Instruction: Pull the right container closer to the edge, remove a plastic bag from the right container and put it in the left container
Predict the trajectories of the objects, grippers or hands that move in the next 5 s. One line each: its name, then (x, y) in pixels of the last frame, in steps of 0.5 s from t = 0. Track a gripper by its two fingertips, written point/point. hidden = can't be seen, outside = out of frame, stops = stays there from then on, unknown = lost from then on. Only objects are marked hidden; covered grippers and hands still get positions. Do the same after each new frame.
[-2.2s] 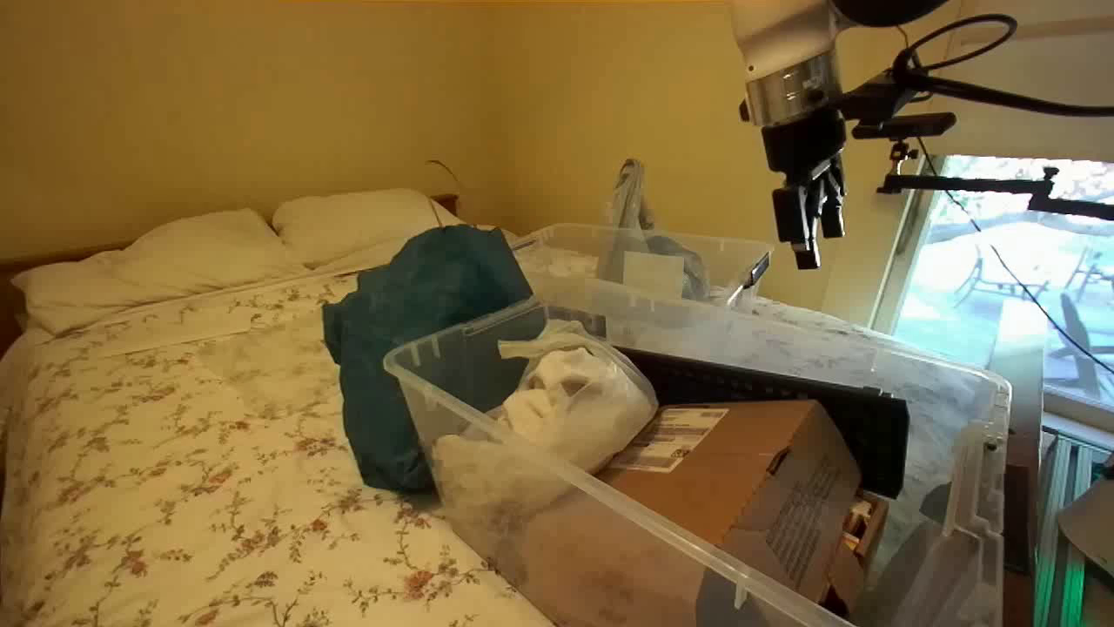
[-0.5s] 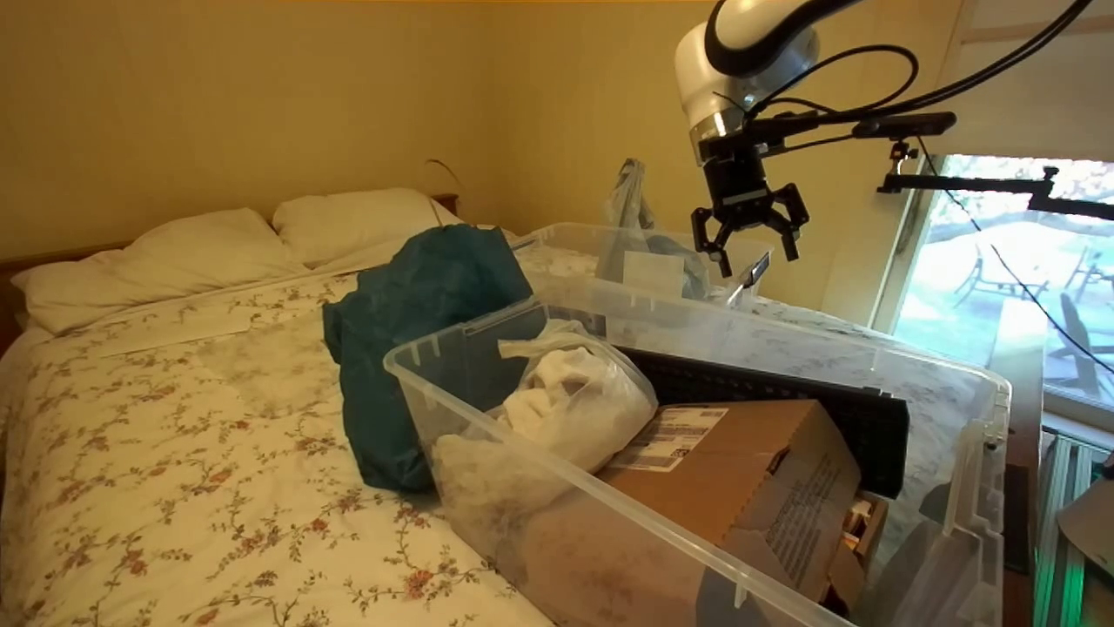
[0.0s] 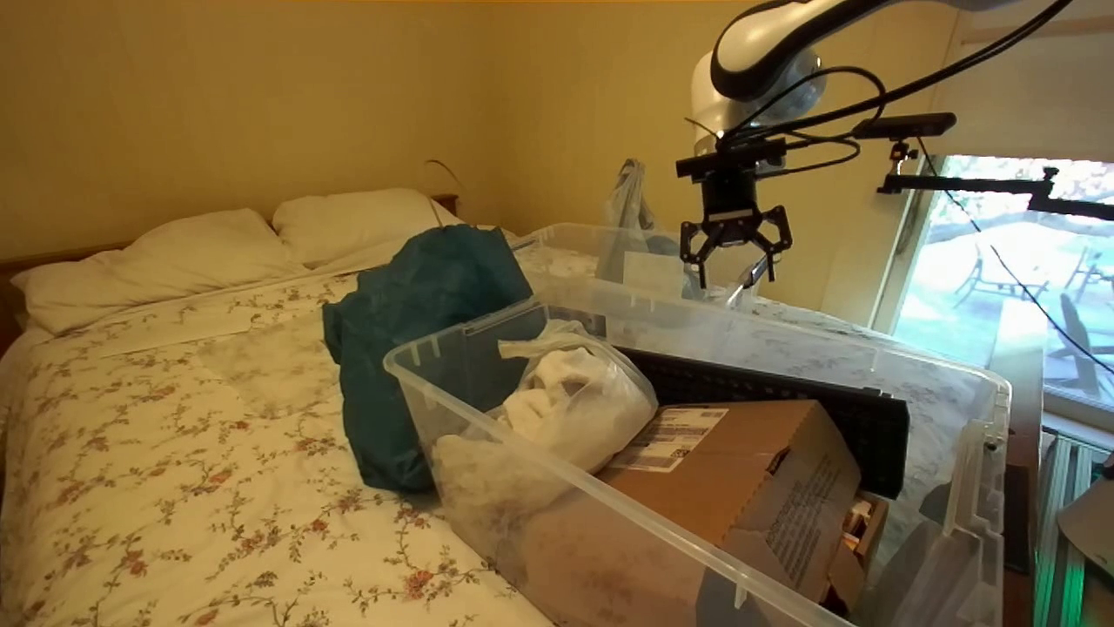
clear plastic bin with black latch: (635, 305) (635, 305) (635, 305) (635, 305) (635, 305) (635, 305) (642, 306) (653, 308) (665, 310) (702, 316) (743, 324)
gripper: (770, 282)/(708, 290) (741, 299)/(689, 293) (773, 303)/(714, 297) (764, 296)/(707, 286) (741, 299)/(689, 284) (746, 314)/(701, 303) (731, 315)/(715, 310) (733, 305)/(730, 304) (789, 296)/(785, 294) (867, 308)/(862, 307) (919, 289)/(913, 288)

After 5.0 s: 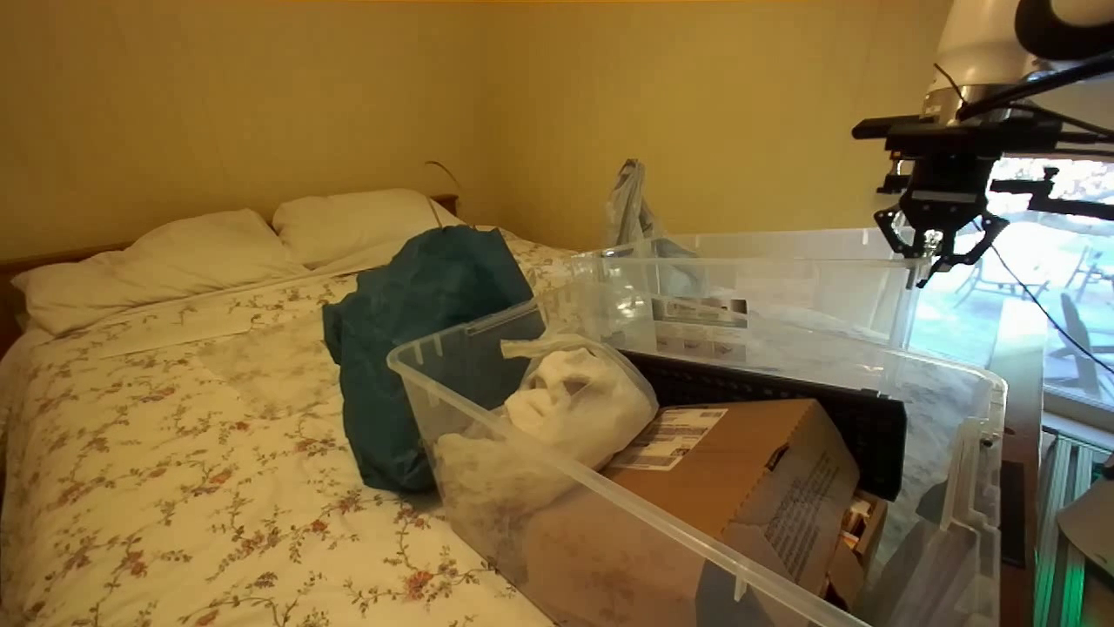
clear plastic bin with black latch: (743, 324) (769, 336) stops
gripper: (919, 289)/(913, 288) (964, 276)/(915, 270) (944, 243)/(869, 223) (878, 221)/(811, 214) (828, 211)/(771, 215) (803, 217)/(752, 226) (766, 245)/(722, 260) (762, 250)/(721, 266) (757, 267)/(719, 287) (745, 322)/(718, 354) (747, 337)/(724, 368)

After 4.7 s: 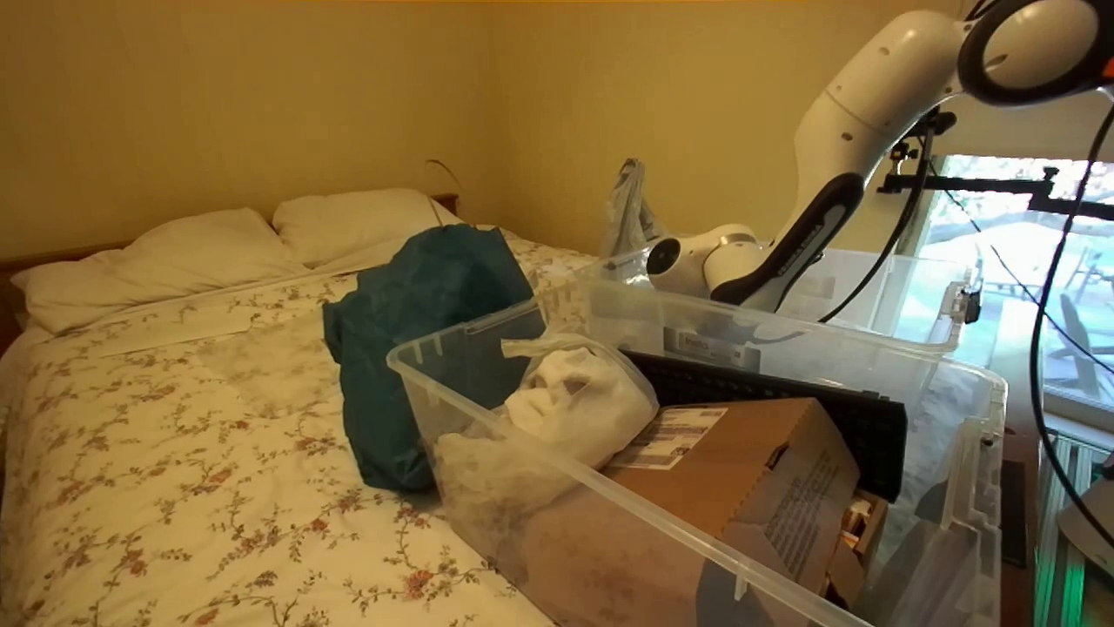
small translucent plastic bag: hidden hidden hidden hidden (740, 347) (737, 299) (733, 244) (715, 192) (695, 165) (678, 193) (660, 260)
gripper: (748, 334)/(724, 366) (747, 337)/(724, 368) (755, 350)/(735, 369) (753, 355)/(740, 367) (757, 329)/(745, 339) (758, 273)/(746, 283) (739, 229)/(729, 241) (721, 223)/(712, 235) (689, 193)/(686, 208) (682, 208)/(681, 224) (669, 343)/(680, 365)

